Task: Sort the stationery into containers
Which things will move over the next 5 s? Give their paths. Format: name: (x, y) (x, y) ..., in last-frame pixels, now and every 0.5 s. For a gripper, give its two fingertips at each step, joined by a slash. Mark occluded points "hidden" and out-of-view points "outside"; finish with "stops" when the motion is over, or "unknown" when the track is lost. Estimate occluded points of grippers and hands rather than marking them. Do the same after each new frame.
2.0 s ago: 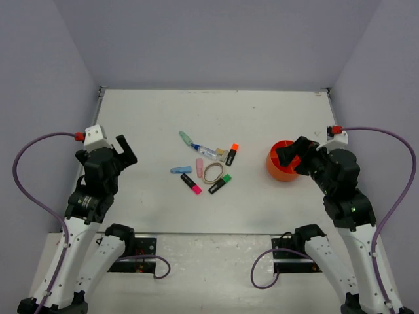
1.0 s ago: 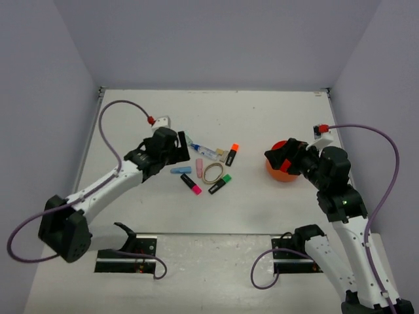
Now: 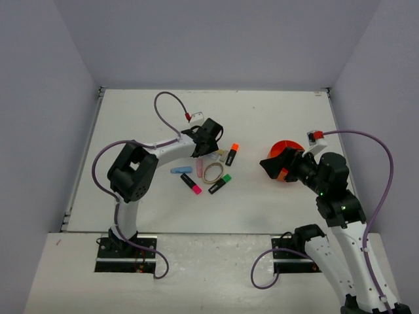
clear spray bottle with blue cap: (206, 152) (206, 153) (206, 152) (221, 133) (235, 158) (241, 164) (256, 158) (277, 149) stops
robot's left gripper: (199, 151)/(211, 147) (201, 153)/(208, 151) (205, 151)/(210, 150) (221, 140)/(226, 142) (236, 161)/(237, 166) (239, 164)/(240, 170) (202, 151)/(221, 155) (138, 163)/(164, 159) (134, 164)/(160, 161) (137, 163)/(163, 162) (138, 164)/(164, 163)
robot's right gripper: (261, 161)/(279, 161) (261, 161)/(279, 161) (261, 161)/(279, 161) (252, 157)/(266, 157) (237, 152)/(248, 152) (235, 153)/(238, 153) (255, 145)/(259, 145) (283, 134)/(287, 136) (280, 133)/(285, 134) (278, 133)/(283, 134) (281, 130)/(286, 131)

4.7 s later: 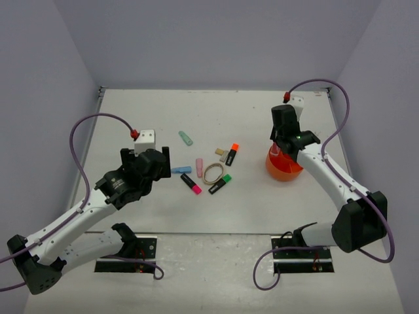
pale green correction tape: (186, 138) (186, 138) (186, 138) (186, 138) (186, 138) hidden hidden hidden hidden (224, 152) hidden
robot's left gripper: (137, 163)/(164, 163) (139, 164)/(165, 163) (139, 164)/(165, 164) (138, 166)/(164, 164) (155, 166)/(179, 161) (168, 149)/(187, 140) (181, 144)/(192, 140) (182, 148)/(187, 147) (217, 149)/(220, 152) (222, 152)/(225, 156) (197, 136)/(218, 142)
robot's right gripper: (278, 132)/(283, 133) (281, 130)/(286, 131) (273, 129)/(286, 132) (266, 125)/(282, 128) (241, 140)/(256, 139) (240, 149)/(255, 147) (243, 151)/(258, 149) (241, 150)/(255, 148) (220, 149)/(232, 147) (222, 145)/(224, 145) (282, 130)/(285, 131)

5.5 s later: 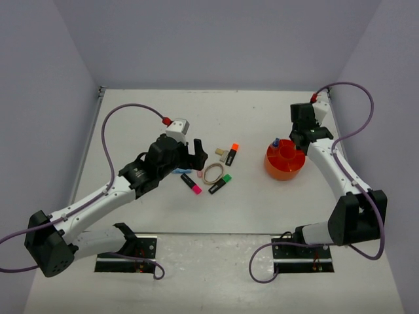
robot's left gripper: (185, 151)/(207, 155) (182, 154)/(204, 158) (181, 154)/(203, 158) (176, 158)/(199, 160) (162, 152)/(187, 156) (154, 159)/(179, 164) (152, 160)/(177, 165) (151, 159)/(175, 164) (148, 156)/(173, 161) stops
robot's right gripper: (301, 136)/(304, 137) (299, 135)/(302, 137) (296, 134)/(306, 139) (293, 132)/(308, 139) (303, 114)/(319, 129) (303, 130)/(309, 136) (304, 126)/(314, 136) (303, 125)/(315, 137) (301, 129)/(316, 141) (305, 129)/(318, 138) (307, 126)/(319, 134)

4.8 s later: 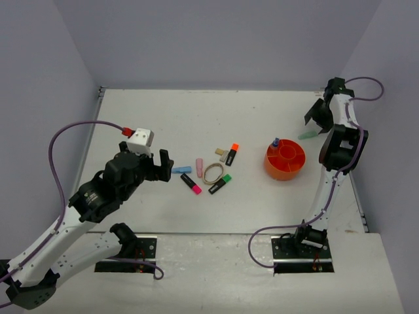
pale green correction tape: (308, 135) (308, 135) (308, 135) (309, 136) (310, 137) (309, 118) (304, 124) (299, 136) (296, 143) (296, 145) (296, 147)
robot's right gripper: (307, 126)/(319, 134) (306, 127)/(319, 134) (305, 128)/(318, 136) (308, 133)/(314, 138) (310, 134)/(313, 137) (312, 114)/(316, 117) (302, 116)/(307, 118) (300, 131)/(305, 133) (296, 138)/(301, 140) stops

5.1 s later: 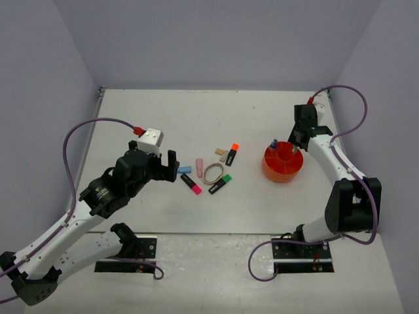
light blue correction tape: (181, 170) (181, 170) (181, 170) (181, 170) hidden hidden hidden (197, 145) (212, 144) (247, 141) (302, 137)
robot's left gripper: (154, 156)/(178, 163) (154, 156)/(179, 163) (161, 157)/(185, 160) (165, 169)/(185, 160) (175, 176)/(188, 167) (181, 167)/(185, 164) (179, 155)/(183, 152) (197, 154)/(201, 154) (209, 155)/(212, 157) (193, 147)/(212, 150) (178, 155)/(199, 159)
robot's right gripper: (295, 140)/(301, 142) (293, 142)/(301, 145) (293, 121)/(304, 125) (261, 134)/(274, 135) (255, 139)/(268, 138) (254, 139)/(266, 139) (248, 140)/(260, 139) (222, 139)/(233, 139) (204, 146)/(209, 147) (248, 126)/(250, 127) (301, 133)/(304, 134)

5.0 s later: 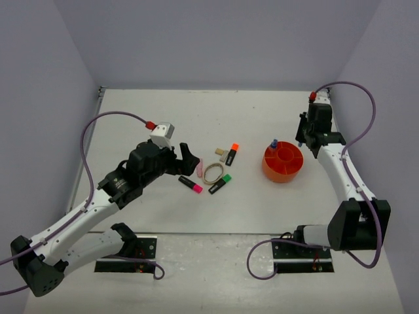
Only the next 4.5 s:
light blue correction tape: (302, 137) (297, 142) (287, 148) (287, 148) (287, 148) (287, 148) (287, 148) hidden hidden (287, 148)
pale pink correction tape: (199, 167) (199, 167) (199, 167) (199, 167) (199, 168) (196, 168) (198, 166) (218, 159) (224, 157) hidden
robot's left gripper: (177, 155)/(198, 159) (178, 156)/(199, 162) (178, 158)/(199, 164) (184, 161)/(206, 163) (188, 162)/(203, 161) (195, 166)/(197, 166) (198, 161)/(202, 161) (219, 156)/(222, 158) (214, 152)/(229, 164) (191, 159)/(212, 164)
robot's right gripper: (301, 134)/(303, 135) (297, 141)/(299, 141) (293, 143)/(300, 143) (280, 127)/(287, 127) (275, 128)/(283, 127) (269, 130)/(277, 129) (245, 135)/(253, 134) (223, 149)/(229, 148) (220, 154)/(222, 153) (301, 124)/(304, 125)

